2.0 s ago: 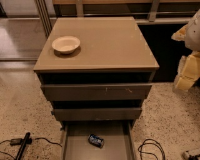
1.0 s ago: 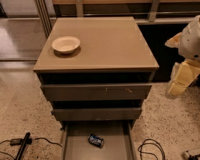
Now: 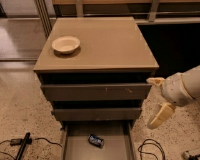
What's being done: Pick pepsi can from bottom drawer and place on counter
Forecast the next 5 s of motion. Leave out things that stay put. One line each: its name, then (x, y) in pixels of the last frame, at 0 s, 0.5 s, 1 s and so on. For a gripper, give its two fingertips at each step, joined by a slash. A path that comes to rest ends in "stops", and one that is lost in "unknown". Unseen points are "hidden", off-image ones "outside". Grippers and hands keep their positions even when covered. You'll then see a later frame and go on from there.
robot gripper: (147, 80)/(150, 128) (144, 88)/(147, 133) (140, 95)/(142, 138) (136, 103)/(135, 143) (132, 110)/(128, 148) (129, 115)/(127, 151) (126, 118)/(125, 152) (124, 119)/(122, 153) (121, 122)/(115, 155) (120, 125)/(110, 156) (118, 127)/(106, 155)

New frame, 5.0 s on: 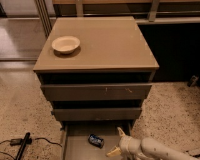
robot gripper: (118, 127)/(106, 155) (116, 128)/(105, 154) (115, 128)/(103, 153) (112, 127)/(100, 151) (109, 127)/(98, 150) (107, 127)/(97, 151) (105, 128)/(95, 152) (101, 131)/(92, 154) (99, 133)/(92, 151) (98, 134)/(93, 149) (98, 136)/(93, 147)

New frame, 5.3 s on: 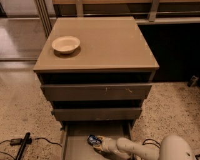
blue Pepsi can: (95, 141) (98, 140) (102, 139) (109, 135) (114, 129) (116, 128) (119, 128) (122, 121) (125, 116) (125, 117) (124, 114)
robot gripper: (97, 136)/(93, 146) (100, 135)/(96, 145) (105, 134)/(102, 144) (111, 130)/(108, 140) (116, 124)/(113, 135) (118, 123)/(116, 134) (120, 122)/(118, 134) (124, 116)/(122, 128) (127, 109)/(126, 123) (126, 110)/(126, 124) (126, 108)/(125, 122)

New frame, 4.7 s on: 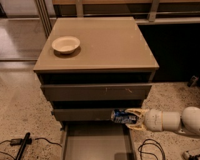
blue Pepsi can: (124, 117) (124, 113) (126, 106) (128, 99) (129, 94) (131, 86) (135, 68) (137, 57) (137, 52) (132, 44) (123, 39)
robot gripper: (126, 111)/(126, 124) (126, 107)/(125, 121) (128, 99)/(125, 114) (131, 92)/(127, 107) (132, 87)/(128, 102) (134, 79)/(129, 94) (138, 61)/(133, 76) (141, 50)/(136, 65) (140, 44)/(136, 59) (134, 36)/(131, 51) (125, 31)/(123, 45)

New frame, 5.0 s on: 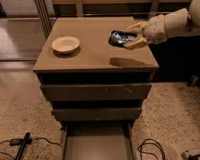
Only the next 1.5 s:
blue Pepsi can: (123, 39) (117, 45) (115, 48) (114, 49)
robot gripper: (125, 31)/(123, 45) (119, 37)/(118, 50) (116, 40)/(115, 52) (116, 41)/(114, 53)

